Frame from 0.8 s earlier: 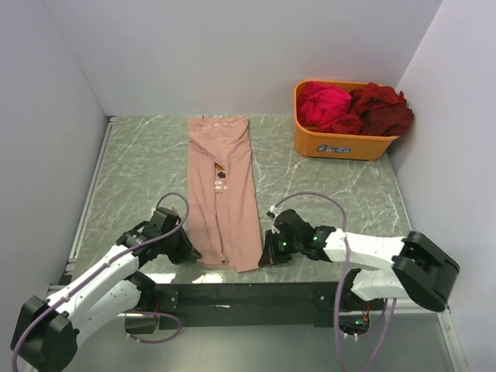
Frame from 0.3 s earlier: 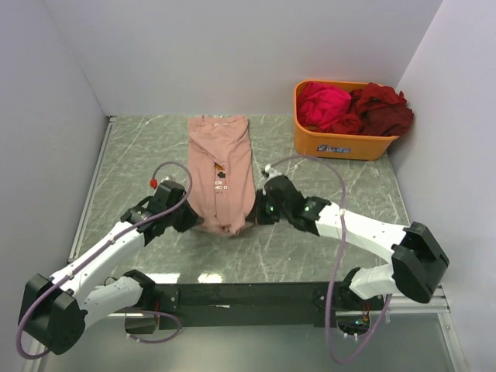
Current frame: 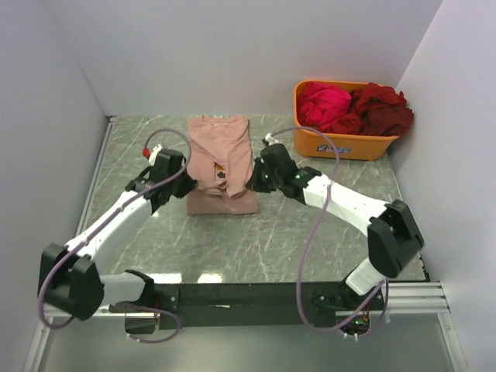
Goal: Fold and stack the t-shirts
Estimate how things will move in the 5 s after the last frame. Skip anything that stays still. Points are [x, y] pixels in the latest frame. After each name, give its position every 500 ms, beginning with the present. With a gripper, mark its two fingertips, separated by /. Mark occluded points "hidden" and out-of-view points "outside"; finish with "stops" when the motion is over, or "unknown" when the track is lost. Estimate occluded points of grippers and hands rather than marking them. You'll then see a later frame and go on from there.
pink t-shirt: [222, 167] [220, 165] [220, 164] [220, 163] [220, 163] [220, 163] [220, 163] [220, 163] [220, 163] [220, 163] [216, 177]
robot's left gripper: [196, 184]/[196, 184] [193, 169]/[193, 169] [191, 165]/[202, 156] [183, 173]/[201, 158] [186, 207]/[203, 192] [190, 206]/[206, 190] [187, 207]/[204, 191] [176, 212]/[195, 196] [185, 207]/[191, 202] [191, 201]/[191, 201] [189, 221]/[189, 221]
robot's right gripper: [248, 186]/[248, 186] [247, 168]/[247, 168] [243, 163]/[248, 164] [235, 167]/[252, 169] [215, 179]/[232, 180] [207, 158]/[223, 160] [219, 132]/[236, 136] [239, 149]/[256, 152] [241, 188]/[256, 191] [245, 197]/[258, 199] [256, 219]/[256, 219]

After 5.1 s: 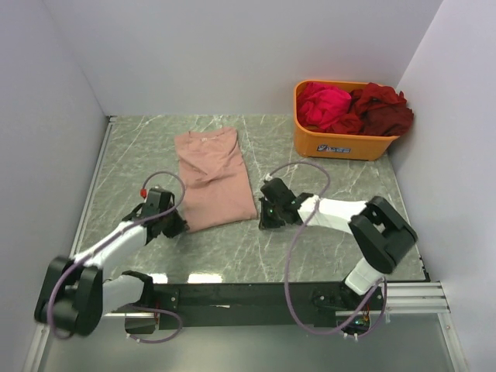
pink t-shirt: [215, 181] [211, 189] [212, 194] [212, 179] [206, 167] [207, 163] [207, 161] [207, 161] [199, 161] [171, 157] [144, 155]
robot's left gripper: [188, 227]/[188, 227] [184, 237]/[184, 237] [183, 240]/[183, 240] [180, 207]/[180, 207] [169, 153]/[169, 153] [173, 134]/[173, 134] [167, 144]/[185, 130] [173, 169]/[185, 162] [175, 164]/[175, 164] [140, 154]/[140, 154] [111, 150]/[111, 150]
robot's right gripper: [260, 226]/[260, 226] [251, 222]/[256, 222] [252, 232]/[252, 232] [243, 197]/[243, 197] [238, 144]/[238, 144] [233, 128]/[233, 128] [228, 133]/[243, 136] [236, 157]/[253, 158] [256, 172]/[273, 171] [268, 172]/[287, 171] [276, 169]/[296, 169]

